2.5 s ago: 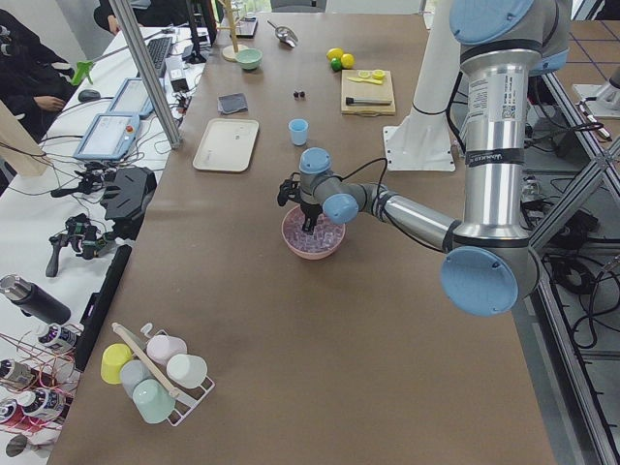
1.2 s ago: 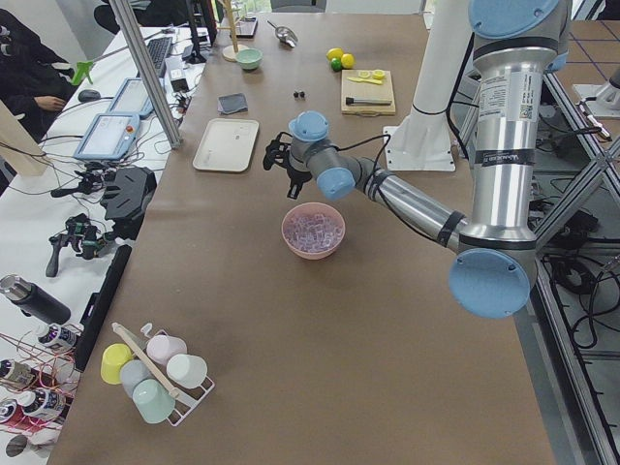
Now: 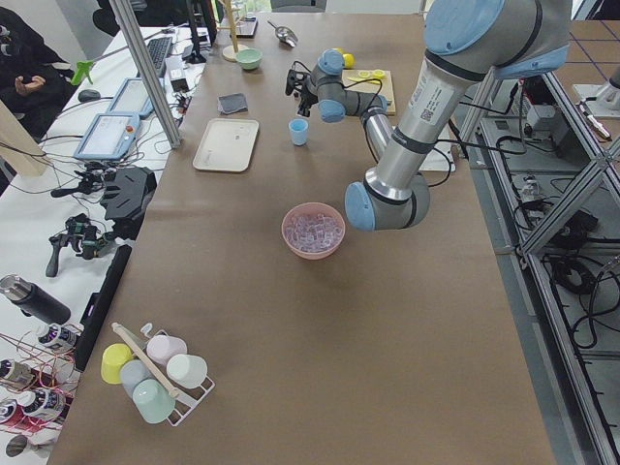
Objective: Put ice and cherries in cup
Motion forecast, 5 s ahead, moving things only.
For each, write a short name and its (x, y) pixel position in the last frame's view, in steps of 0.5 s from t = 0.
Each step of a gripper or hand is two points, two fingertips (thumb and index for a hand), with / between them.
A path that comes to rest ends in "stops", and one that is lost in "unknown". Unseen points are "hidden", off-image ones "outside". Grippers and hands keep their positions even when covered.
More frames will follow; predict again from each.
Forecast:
person's hand: (37, 78)/(44, 82) (47, 90)/(51, 94) (56, 101)/(59, 105) (59, 102)/(63, 108) (55, 94)/(63, 103) outside outside outside outside outside outside
robot's left gripper: (300, 115)/(301, 110) (293, 117)/(294, 113) (294, 123)/(294, 119) (295, 127)/(296, 115) (294, 119)/(297, 99) (273, 124)/(279, 105) (264, 127)/(272, 107) (265, 126)/(273, 106) stops
robot's right gripper: (314, 7)/(313, 1) (314, 7)/(313, 1) (314, 7)/(313, 1) (314, 7)/(313, 1) (313, 7)/(311, 1) (300, 21)/(297, 14) (295, 47)/(289, 40) (297, 71)/(291, 61) (300, 86)/(298, 74) (301, 95)/(301, 82) (300, 97)/(300, 84)

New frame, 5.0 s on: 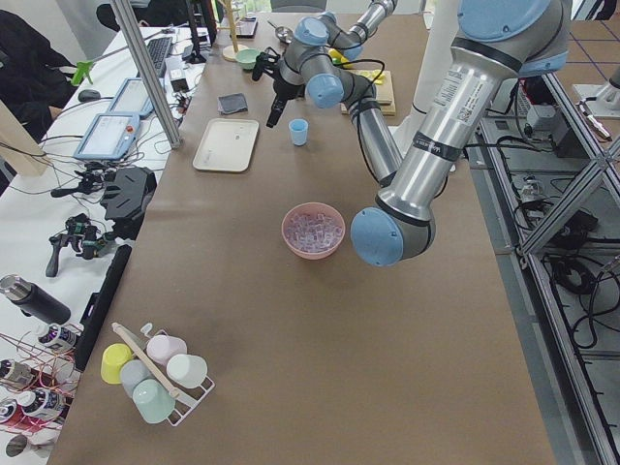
robot's right gripper: (300, 97)/(300, 84) (297, 98)/(297, 86) (295, 94)/(295, 89) (294, 90)/(294, 90) (292, 86)/(292, 86) (295, 90)/(295, 88) (295, 94)/(295, 83) (299, 96)/(299, 82) stops

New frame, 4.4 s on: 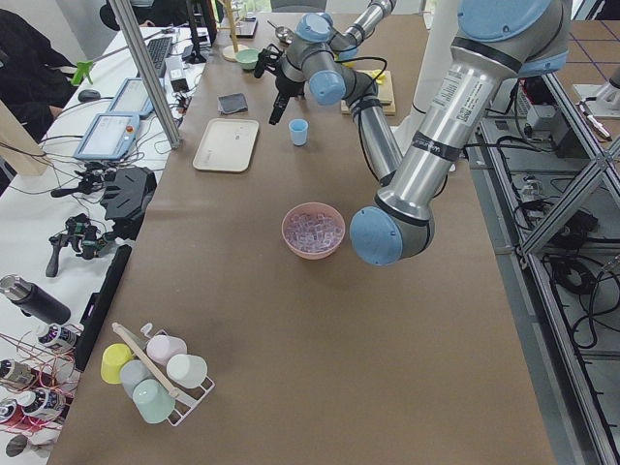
robot's left gripper: (272, 124)/(280, 104) (272, 124)/(280, 104) (273, 124)/(280, 104) (272, 124)/(279, 105) (270, 125)/(278, 105) (264, 128)/(273, 109) (263, 129)/(272, 110) (263, 129)/(272, 110) (263, 129)/(272, 110) (262, 129)/(271, 110) (256, 146)/(268, 128)
robot's right gripper: (301, 96)/(301, 90) (300, 95)/(300, 91) (298, 91)/(298, 90) (292, 84)/(292, 83) (289, 88)/(289, 88) (301, 106)/(301, 105) (299, 117)/(299, 116) (298, 119)/(298, 118) (298, 120)/(298, 118) (298, 119)/(297, 110) (301, 96)/(301, 87)

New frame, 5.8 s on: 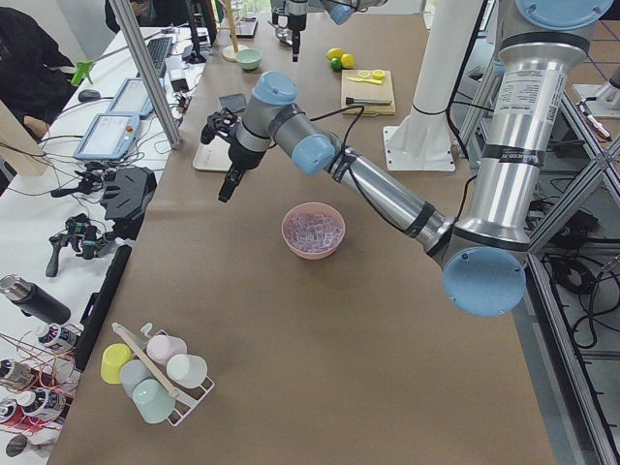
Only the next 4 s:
person's hand: (46, 124)/(47, 131) (46, 124)/(47, 131) (46, 124)/(47, 131) (53, 89)/(56, 93) (64, 75)/(68, 79) (76, 75)/(82, 79) (84, 74)/(92, 79) (79, 74)/(90, 79) (75, 74)/(88, 78)
robot's left gripper: (223, 198)/(236, 176) (215, 247)/(225, 221) (239, 309)/(250, 278) (277, 341)/(283, 303) (278, 348)/(284, 310) (250, 327)/(259, 292) (240, 316)/(251, 283) stops
robot's right gripper: (296, 63)/(296, 54) (298, 42)/(297, 33) (313, 15)/(311, 6) outside outside outside stops

